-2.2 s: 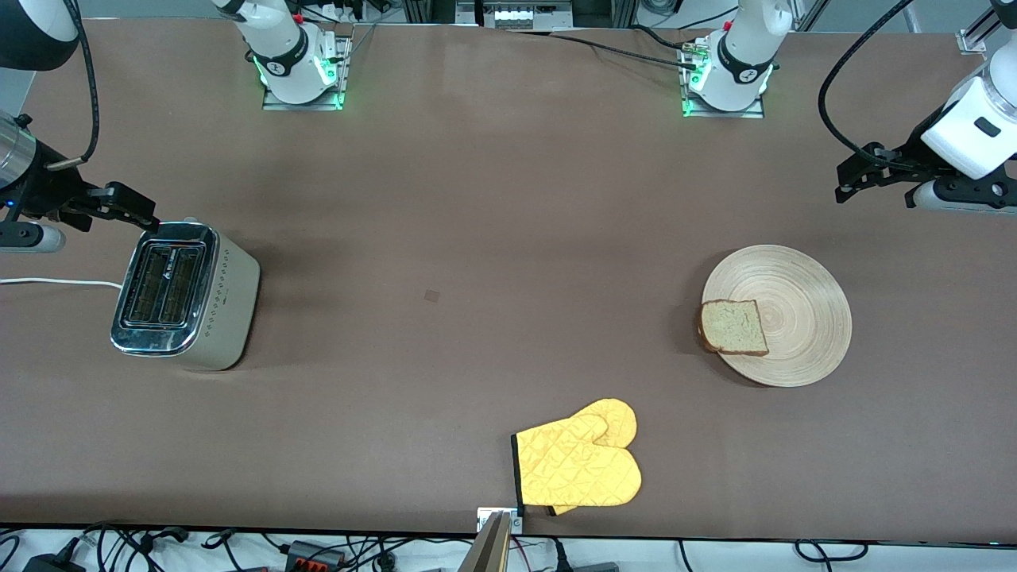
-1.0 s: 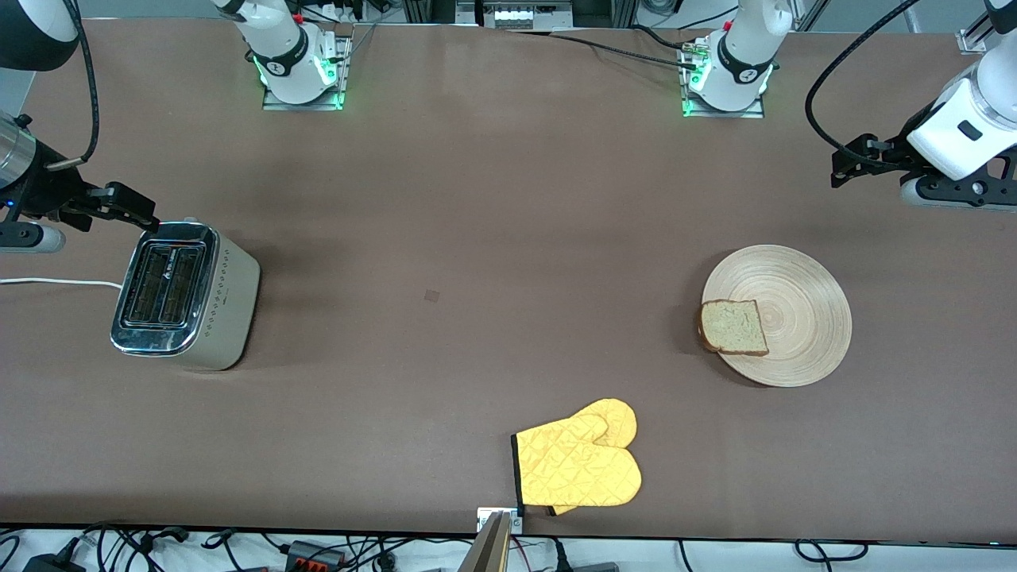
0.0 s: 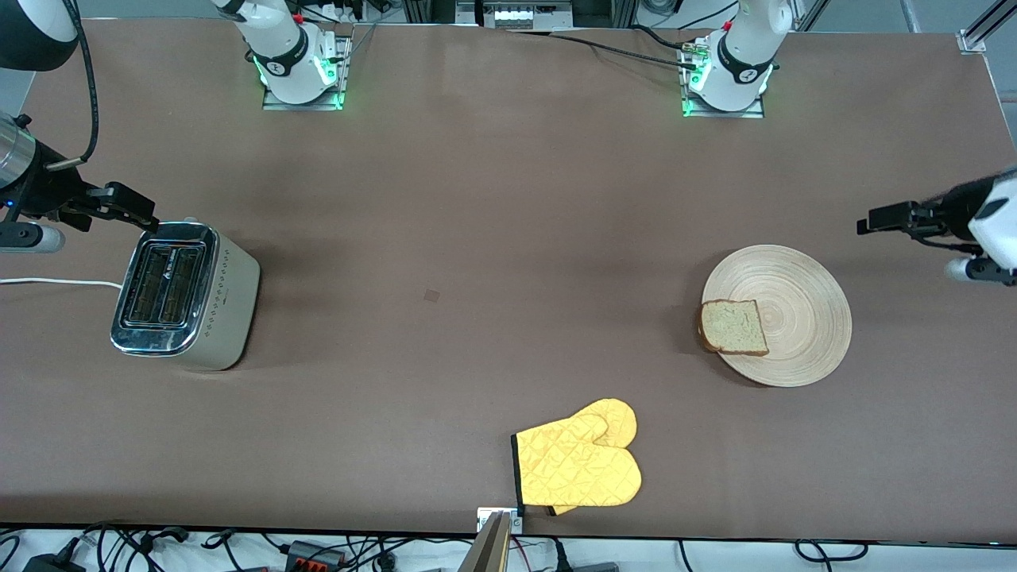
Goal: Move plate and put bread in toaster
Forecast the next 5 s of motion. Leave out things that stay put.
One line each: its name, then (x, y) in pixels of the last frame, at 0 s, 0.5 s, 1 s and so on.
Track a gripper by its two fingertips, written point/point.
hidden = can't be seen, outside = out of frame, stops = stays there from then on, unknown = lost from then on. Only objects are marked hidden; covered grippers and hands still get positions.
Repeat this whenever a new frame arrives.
round wooden plate: (777, 315) (777, 315) (777, 315) (768, 309) (755, 302) (685, 280) (562, 277) (493, 282) (472, 276) stops
slice of bread: (733, 327) (733, 327) (733, 327) (722, 320) (709, 310) (639, 275) (518, 272) (449, 284) (429, 280) stops
robot's left gripper: (860, 229)/(909, 234) (869, 283)/(891, 291) (855, 304)/(865, 309) (830, 312)/(834, 316) (815, 302)/(815, 303) (735, 291)/(735, 293) (615, 291)/(616, 293) (536, 287)/(538, 289) (529, 286)/(536, 291) (639, 281)/(652, 305) (716, 273)/(733, 306)
robot's right gripper: (91, 226)/(153, 228) (90, 226)/(151, 228) (89, 226)/(151, 228) (89, 226)/(150, 228) (87, 226)/(148, 228) (83, 226)/(145, 228) (95, 224)/(155, 226) (124, 221)/(180, 221) (158, 231)/(209, 230) (250, 263)/(291, 267) (306, 276)/(343, 284)

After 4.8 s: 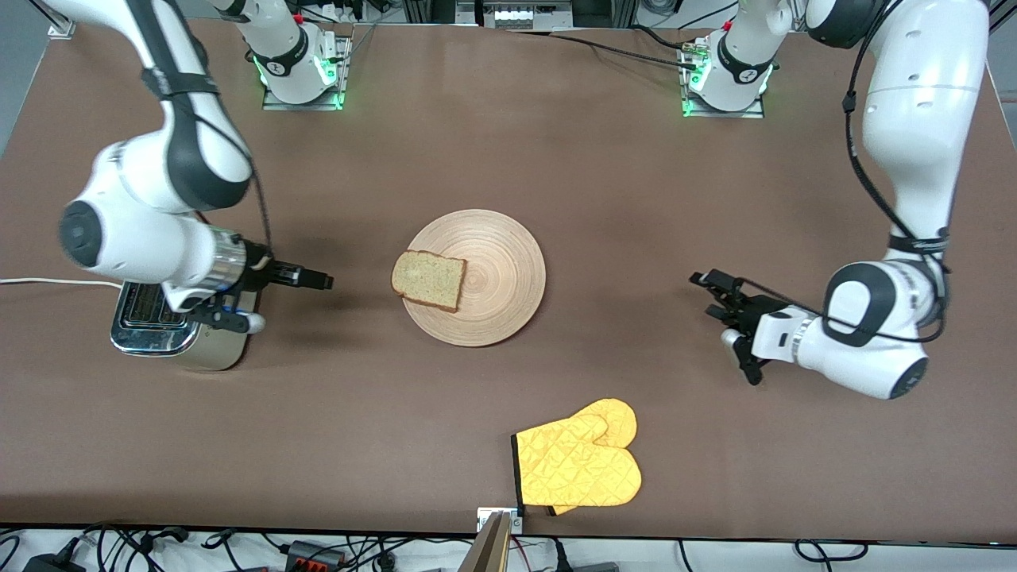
robot's left gripper: (691, 277)/(706, 306) (765, 268)/(791, 304) (834, 255)/(878, 291) (882, 243)/(940, 279) (866, 226)/(932, 239) (857, 205)/(925, 210) (850, 200)/(916, 201) (853, 188)/(921, 188) (854, 189)/(922, 189) (850, 189)/(918, 191) (844, 188)/(913, 191)
robot's right gripper: (289, 275)/(328, 283) (330, 268)/(362, 279) (372, 270)/(403, 276) (374, 278)/(404, 281) (381, 279)/(408, 280) (385, 279)/(411, 279) (392, 279)/(411, 279) (396, 279)/(410, 280) (398, 280)/(409, 280) stops

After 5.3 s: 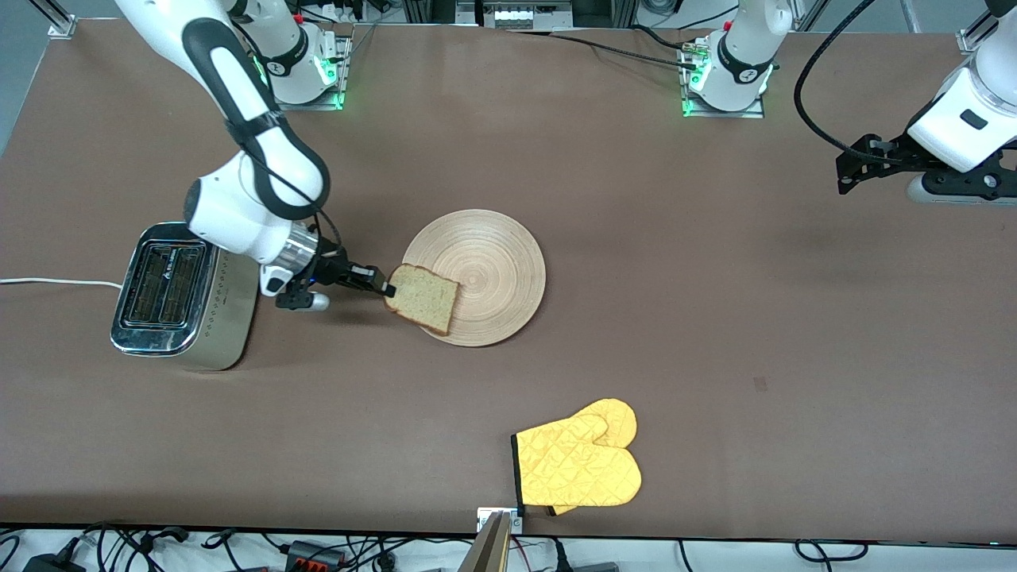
slice of bread: (423, 299) (381, 299) (291, 246) (214, 230) (163, 243) (146, 253) (142, 260) (150, 273) (159, 286) stops
robot's right gripper: (390, 293)/(392, 293) (345, 298)/(347, 297) (253, 248)/(256, 248) (163, 229)/(167, 229) (122, 247)/(127, 247) (106, 262)/(111, 261) (107, 268)/(112, 268) (114, 280)/(119, 280) (124, 302)/(129, 302) (131, 308)/(137, 308) (116, 311)/(164, 306)

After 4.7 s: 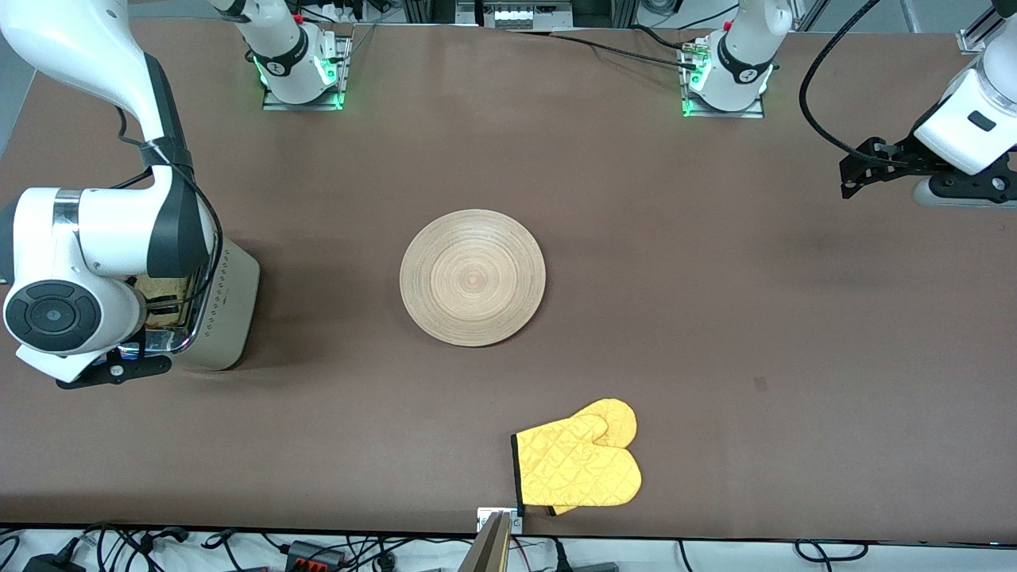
robot's right gripper: (129, 309)/(144, 307) (112, 310)/(173, 304) (90, 296)/(156, 291) (99, 308)/(160, 303) (93, 288)/(152, 274) (83, 299)/(143, 285) (69, 288)/(130, 285) (76, 241)/(137, 245) (76, 225)/(138, 229) stops

